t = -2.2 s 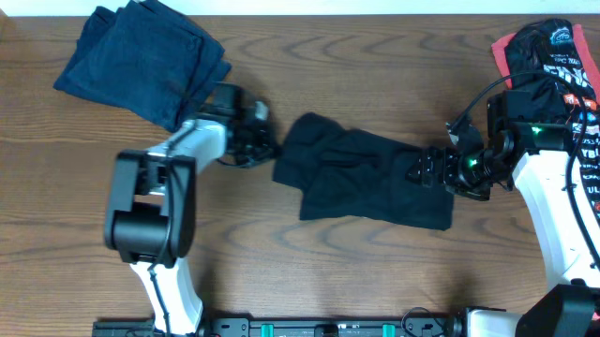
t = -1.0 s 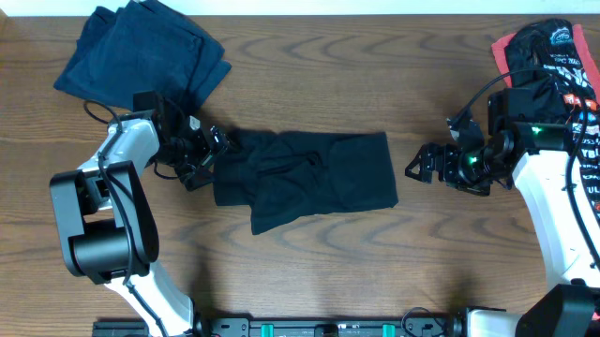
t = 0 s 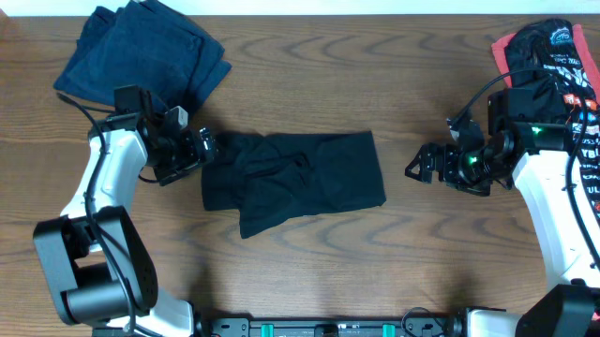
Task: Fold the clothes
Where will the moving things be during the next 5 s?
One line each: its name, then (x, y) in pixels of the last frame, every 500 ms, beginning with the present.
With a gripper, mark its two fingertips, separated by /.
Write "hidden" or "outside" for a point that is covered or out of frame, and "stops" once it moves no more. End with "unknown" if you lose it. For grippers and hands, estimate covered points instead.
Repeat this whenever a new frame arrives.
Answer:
black polo shirt with white logo: (291, 178) (291, 178) (291, 178) (298, 177) (309, 176) (323, 174) (344, 176) (345, 175) (305, 170) (298, 167) (315, 162)
robot's left gripper: (192, 159)/(227, 145) (194, 164)/(228, 153) (208, 162)/(237, 153) (221, 167)/(247, 159) (243, 166)/(270, 163) (258, 158)/(282, 158) (293, 165)/(294, 165) (286, 163)/(287, 163) (245, 162)/(246, 162) (247, 147)/(248, 147) (298, 134)/(299, 134)
robot's right gripper: (409, 172)/(447, 182) (409, 173)/(447, 184) (409, 173)/(447, 184) (409, 173)/(447, 183) (409, 173)/(447, 183) (409, 174)/(447, 184) (409, 175)/(447, 185) (409, 176)/(447, 186) (410, 174)/(449, 184) (407, 167)/(444, 174) (379, 167)/(410, 170)

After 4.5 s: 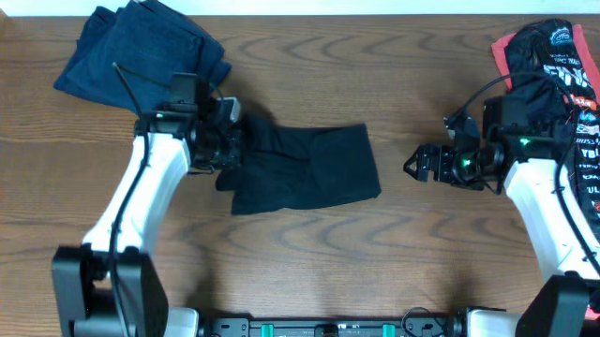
black polo shirt with white logo: (298, 167) (315, 162) (331, 158) (342, 159) (351, 159) stops
robot's left gripper: (247, 147)/(248, 147) (298, 134)/(299, 134) (333, 133)/(334, 133) (362, 142)/(363, 142) (382, 151)/(383, 151) (383, 149)/(386, 150) (387, 162)/(391, 163) (391, 162)/(404, 165) (381, 150)/(411, 159) (267, 126)/(292, 122) (306, 138)/(306, 138)
robot's right gripper: (407, 167)/(444, 174) (379, 167)/(410, 170) (380, 163)/(407, 170) (396, 168)/(406, 171) (407, 172)/(409, 173) (400, 172)/(402, 173) (393, 172)/(395, 173) (395, 173)/(402, 176) (411, 174)/(420, 180) (423, 176)/(430, 182) (423, 176)/(430, 181)

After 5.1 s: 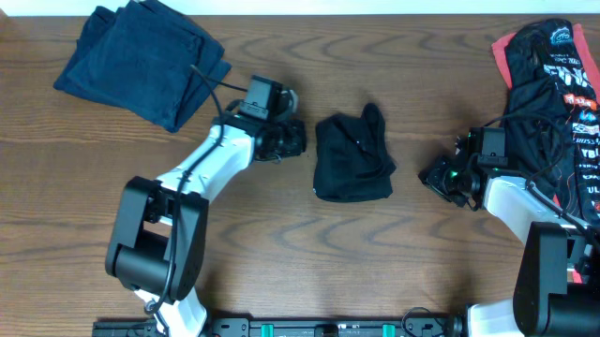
black polo shirt with white logo: (352, 158) (360, 159) (375, 163) (377, 164) stops
robot's left gripper: (314, 138)/(314, 138) (351, 159)/(352, 159) (373, 175)/(374, 175) (383, 159)/(383, 159) (406, 174)/(407, 175) (409, 181)/(410, 182) (348, 149)/(355, 150) (273, 164)/(291, 162) stops
robot's right gripper: (423, 176)/(430, 181) (423, 176)/(430, 181) (423, 175)/(430, 181) (423, 175)/(430, 181) (437, 179)/(444, 185) (458, 160)/(468, 168) (444, 145)/(453, 151) (404, 156)/(417, 162) (401, 164)/(413, 169) (404, 169)/(404, 170) (423, 151)/(423, 152)

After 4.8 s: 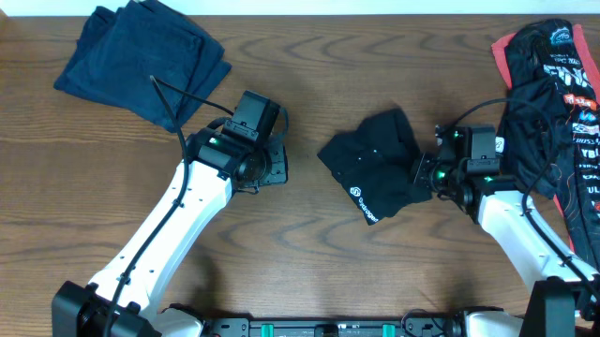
black polo shirt with white logo: (378, 166) (381, 165) (383, 165) (383, 163) (388, 161) (390, 160) (390, 160) (393, 158) (397, 156) stops
robot's right gripper: (412, 167)/(412, 167) (431, 148)/(437, 150) (440, 137)/(440, 137) (416, 174)/(416, 174) (426, 153)/(429, 154) (422, 127)/(424, 127) (364, 141)/(366, 142) (375, 128)/(376, 128) (414, 115)/(416, 116) (403, 155)/(406, 156) (402, 158)/(402, 158)

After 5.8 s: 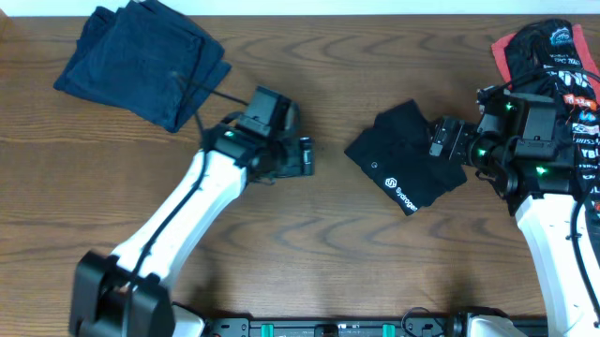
black polo shirt with white logo: (406, 158) (408, 158) (410, 158) (403, 153) (380, 134) (311, 98) (257, 76) (222, 63) (186, 48) (149, 41) (129, 46)
robot's left gripper: (284, 157)/(319, 156) (340, 170)/(376, 169) (383, 185)/(416, 181) (385, 174)/(407, 164) (372, 147)/(374, 146) (287, 98)/(289, 98) (232, 75)/(235, 75) (210, 55)/(212, 55) (165, 31)/(168, 31) (118, 41)/(120, 40) (89, 61)/(126, 40)
robot's right gripper: (427, 126)/(468, 136) (430, 131)/(472, 142) (430, 134)/(472, 145) (430, 138)/(472, 149) (430, 148)/(473, 159) (430, 152)/(473, 163) (430, 153)/(473, 164) (429, 155)/(472, 166) (429, 159)/(472, 170) stops

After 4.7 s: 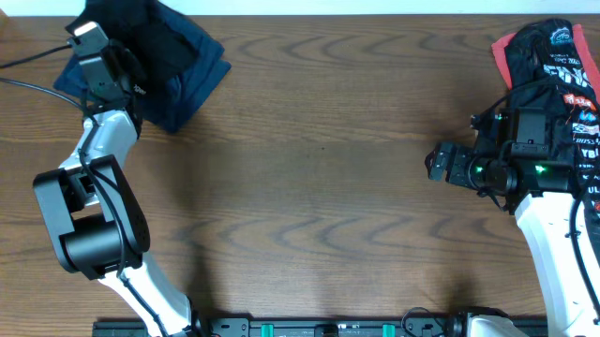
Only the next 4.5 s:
black polo shirt with white logo: (133, 42) (127, 49) (128, 51) stops
robot's left gripper: (110, 43)/(112, 42) (81, 69)/(119, 46) (61, 14)/(72, 7) (114, 51)/(115, 51) (105, 20)/(107, 19) (143, 38)/(147, 36) (134, 38)/(171, 22) (85, 74)/(142, 49) (107, 225)/(166, 207) (142, 260)/(194, 249)
robot's right gripper: (429, 160)/(472, 171) (429, 164)/(472, 175) (429, 165)/(472, 176) (428, 169)/(471, 180) (428, 171)/(471, 183) (428, 171)/(471, 182) (427, 174)/(471, 186) (416, 170)/(456, 181) (423, 204)/(466, 209) (444, 245)/(495, 239)

